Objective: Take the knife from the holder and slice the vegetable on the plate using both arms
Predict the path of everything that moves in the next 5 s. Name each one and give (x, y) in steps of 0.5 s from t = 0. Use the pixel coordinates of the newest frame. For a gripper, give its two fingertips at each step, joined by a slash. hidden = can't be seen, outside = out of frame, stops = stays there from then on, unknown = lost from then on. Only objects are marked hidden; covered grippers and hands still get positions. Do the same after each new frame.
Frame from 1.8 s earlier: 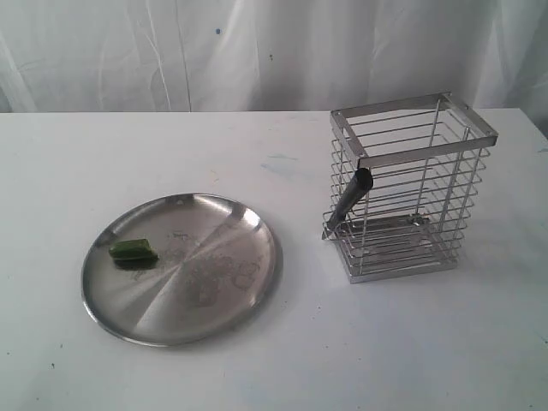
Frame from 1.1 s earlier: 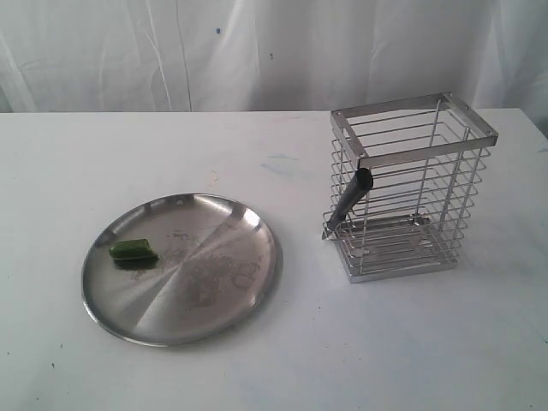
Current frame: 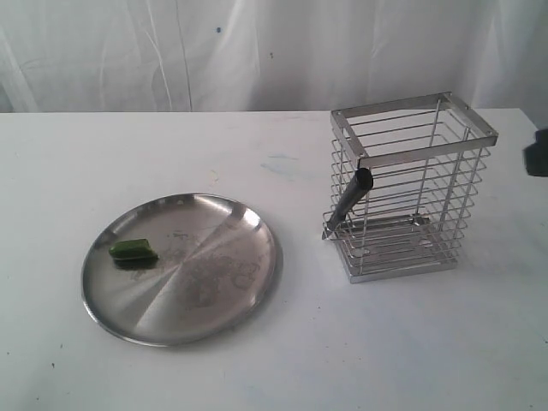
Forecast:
black knife: (347, 202) (347, 202) (347, 202) (347, 202) (347, 202) (347, 202) (347, 202) (347, 202) (340, 194) (347, 194) (367, 195)
wire knife holder: (406, 186) (406, 186) (406, 186) (406, 186) (406, 186) (406, 186) (406, 186) (406, 186) (389, 182) (370, 177) (369, 175)
robot's right gripper: (524, 165)/(525, 165) (411, 173)/(411, 173) (351, 195)/(379, 186) (330, 205)/(371, 191) (329, 194)/(370, 180) (320, 182)/(363, 181) (336, 184)/(380, 183) (321, 192)/(364, 193) (335, 195)/(360, 199) (350, 174)/(367, 175) (374, 195)/(391, 193)

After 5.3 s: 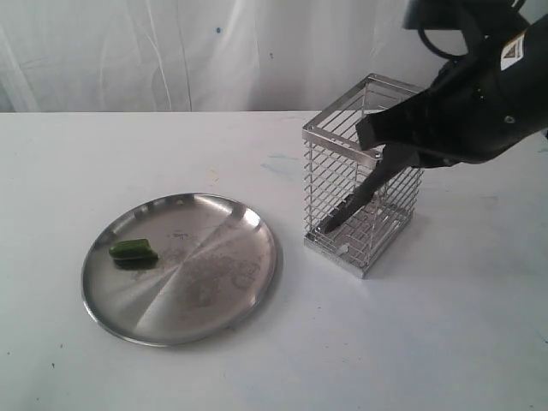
black knife: (377, 180) (414, 175) (287, 122) (227, 168) (220, 217) (217, 244) (220, 269) (234, 288) (235, 291) (234, 296) (235, 299)
robot's right gripper: (384, 167)/(403, 165) (432, 155)/(453, 153) (338, 99)/(356, 106) (256, 165)/(273, 175) (214, 221)/(231, 229) (251, 271)/(264, 282) (250, 290)/(261, 301) (247, 302)/(260, 310) (232, 310)/(245, 317) (230, 330)/(244, 338) (229, 333)/(243, 341)

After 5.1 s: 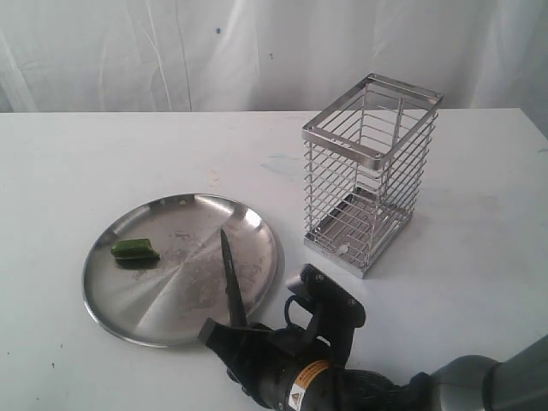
black knife: (235, 300) (235, 301) (227, 300) (193, 304) (150, 302) (128, 295) (122, 296) hidden (122, 296) stops
robot's right gripper: (228, 338)/(245, 347) (225, 340)/(251, 354) (220, 331)/(254, 350) (232, 310)/(268, 324) (146, 274)/(194, 276) (131, 297)/(179, 298) (91, 290)/(139, 296) (19, 308)/(56, 339) (36, 343)/(68, 375) (57, 332)/(86, 364) (59, 317)/(86, 350)

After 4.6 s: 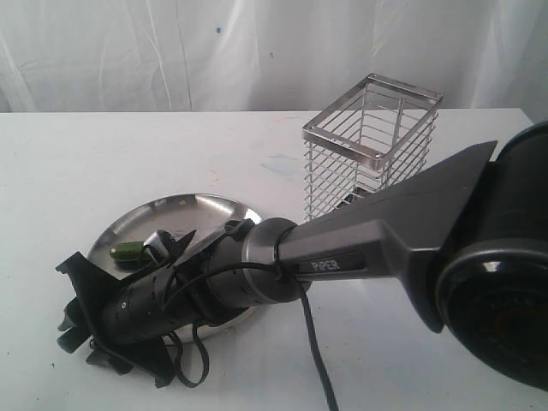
black knife: (122, 296) (122, 296) (124, 279) (121, 245) (116, 199) (186, 243) (256, 287) (255, 268) (250, 240) (263, 220) (274, 200)
green cucumber piece: (134, 251) (134, 251) (135, 246) hidden hidden hidden (135, 231) stops
robot's left gripper: outside outside outside outside outside outside outside outside outside (63, 254)/(65, 256) (103, 218)/(123, 258)
robot's right gripper: (61, 328)/(89, 361) (57, 321)/(83, 353) (67, 325)/(77, 339) (66, 268)/(77, 282) (74, 257)/(92, 265) (135, 306)/(154, 302) (319, 364)/(333, 349) (321, 341)/(335, 327) (277, 286)/(295, 279) (285, 269)/(301, 263) (297, 248)/(314, 245)

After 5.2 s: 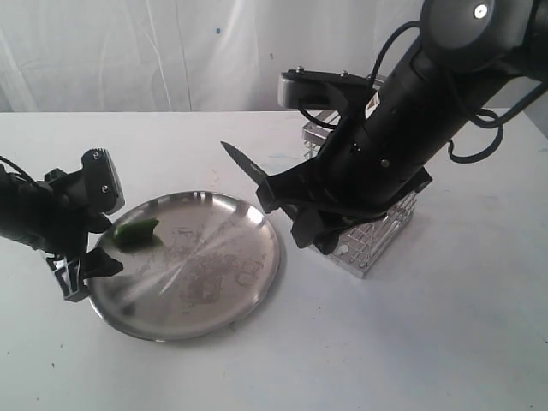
black knife: (278, 194) (280, 197) (277, 186) (275, 175) (261, 184) (239, 208) (220, 230) (214, 247) (207, 265) (205, 269) (205, 270)
green cucumber piece: (135, 231) (135, 231) (151, 241) (167, 250) (174, 256) (176, 258) stops
robot's left gripper: (110, 229)/(128, 269) (136, 216)/(152, 250) (147, 232)/(156, 249) (173, 243)/(183, 255) (180, 248)/(196, 264) (167, 217)/(190, 240) (103, 160)/(106, 160) (176, 165)/(177, 163) (191, 185)/(192, 183) (206, 195)/(207, 194) (198, 210)/(199, 209)
robot's right gripper: (295, 242)/(311, 240) (296, 245)/(313, 242) (296, 246)/(313, 243) (285, 220)/(302, 219) (286, 220)/(302, 219) (284, 210)/(301, 209) (216, 300)/(234, 296) (217, 318)/(235, 313) (209, 313)/(226, 309) stops

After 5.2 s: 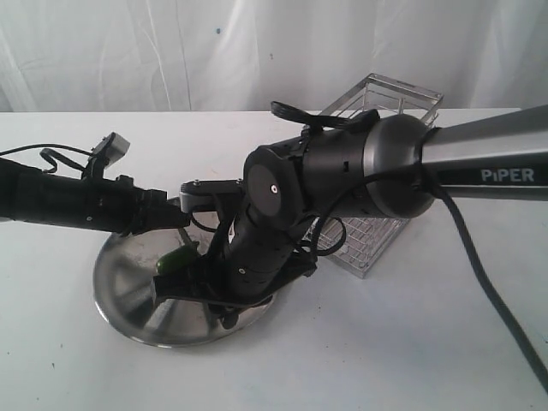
black knife: (205, 270) (206, 276) (205, 281) (205, 282) (205, 283) (205, 284) (207, 287) (207, 287) (209, 295) (210, 308) (220, 327)
green cucumber piece: (177, 259) (178, 259) (178, 260) (178, 260) (178, 261) (178, 261) (179, 262) (180, 262) (181, 265) (182, 269) (182, 280)
robot's left gripper: (193, 219)/(195, 218) (190, 225)/(192, 224) (175, 253)/(177, 252) (169, 194)/(171, 193) (187, 212)/(189, 211) (185, 231)/(187, 230) (177, 237)/(179, 236) (197, 217)/(199, 216) (198, 239)/(200, 238) (199, 246)/(201, 245) (198, 247)/(200, 246)
robot's right gripper: (210, 315)/(227, 312) (211, 319)/(228, 316) (210, 330)/(227, 326) (209, 331)/(226, 327) (209, 332)/(225, 328) (210, 334)/(227, 330) (212, 337)/(229, 333) (213, 338)/(229, 334) (214, 340)/(231, 336) (219, 365)/(236, 360) (233, 388)/(250, 382)

